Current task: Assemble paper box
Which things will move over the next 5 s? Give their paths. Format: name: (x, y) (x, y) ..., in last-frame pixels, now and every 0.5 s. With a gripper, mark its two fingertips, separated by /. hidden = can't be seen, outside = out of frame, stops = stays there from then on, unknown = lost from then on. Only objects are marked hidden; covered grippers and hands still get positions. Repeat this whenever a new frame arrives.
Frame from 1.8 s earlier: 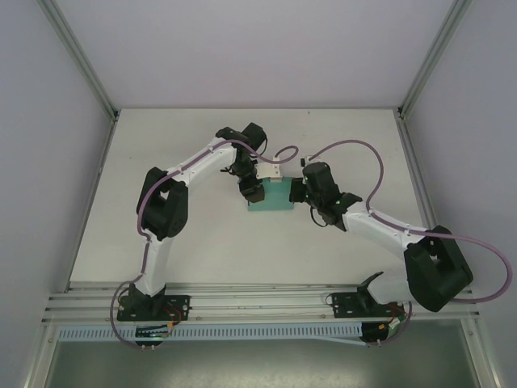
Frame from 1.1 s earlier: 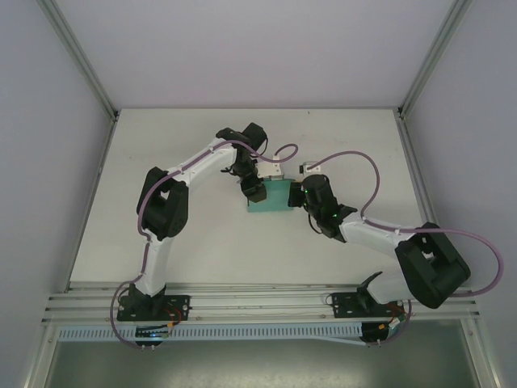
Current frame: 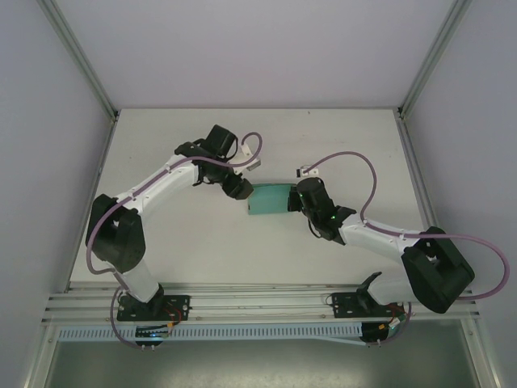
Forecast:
robot's left gripper: (243, 178)/(252, 189) (246, 178)/(252, 184) (247, 181)/(248, 182) (249, 180)/(249, 180) (247, 182)/(247, 182) (247, 182)/(247, 182) (247, 181)/(247, 181) (244, 178)/(244, 178) (245, 178)/(245, 178) (244, 183)/(244, 183) (244, 185)/(244, 185)

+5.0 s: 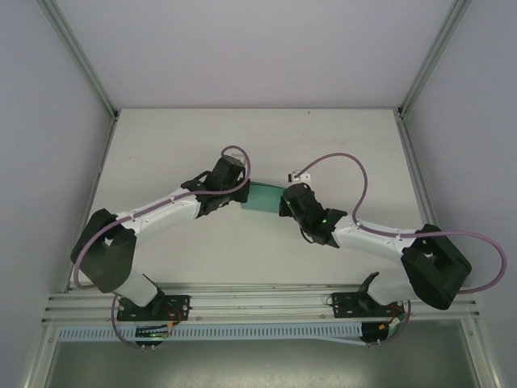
robot's left gripper: (244, 185)/(244, 185) (243, 185)/(243, 185) (242, 184)/(242, 184) (243, 184)/(243, 184) (242, 184)/(242, 184) (240, 188)/(245, 189) (233, 183)/(256, 190) (221, 176)/(248, 174) (225, 189)/(247, 185) (238, 190)/(243, 188) (241, 190)/(241, 189)
robot's right gripper: (289, 192)/(289, 192) (287, 192)/(288, 192) (278, 191)/(291, 189) (293, 165)/(312, 165) (283, 168)/(297, 169) (284, 178)/(295, 180) (284, 177)/(293, 179) (283, 177)/(293, 179) (283, 178)/(292, 180) (280, 179)/(285, 179) (282, 180)/(284, 180)

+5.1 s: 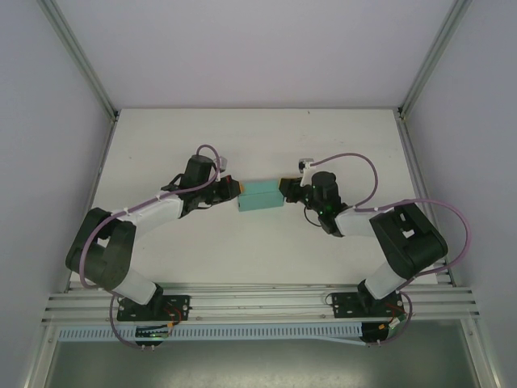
teal paper box: (261, 196) (263, 191) (267, 191) (266, 191) (266, 191) (266, 191) (265, 180) hidden hidden (263, 175) (263, 175)
robot's left gripper: (241, 189)/(241, 189) (240, 183)/(247, 182) (230, 181)/(253, 178) (214, 174)/(240, 171) (190, 191)/(218, 186) (182, 195)/(210, 189) (177, 198)/(206, 192) (174, 199)/(203, 193) (177, 201)/(205, 195) (160, 183)/(189, 176) (146, 179)/(175, 176)
robot's right gripper: (282, 179)/(284, 179) (282, 175)/(287, 174) (277, 161)/(290, 160) (267, 173)/(282, 153) (265, 197)/(262, 171) (270, 197)/(267, 179) (268, 186)/(268, 175) (269, 184)/(270, 166) (267, 199)/(267, 172) (318, 170)/(346, 158) (347, 182)/(374, 184)

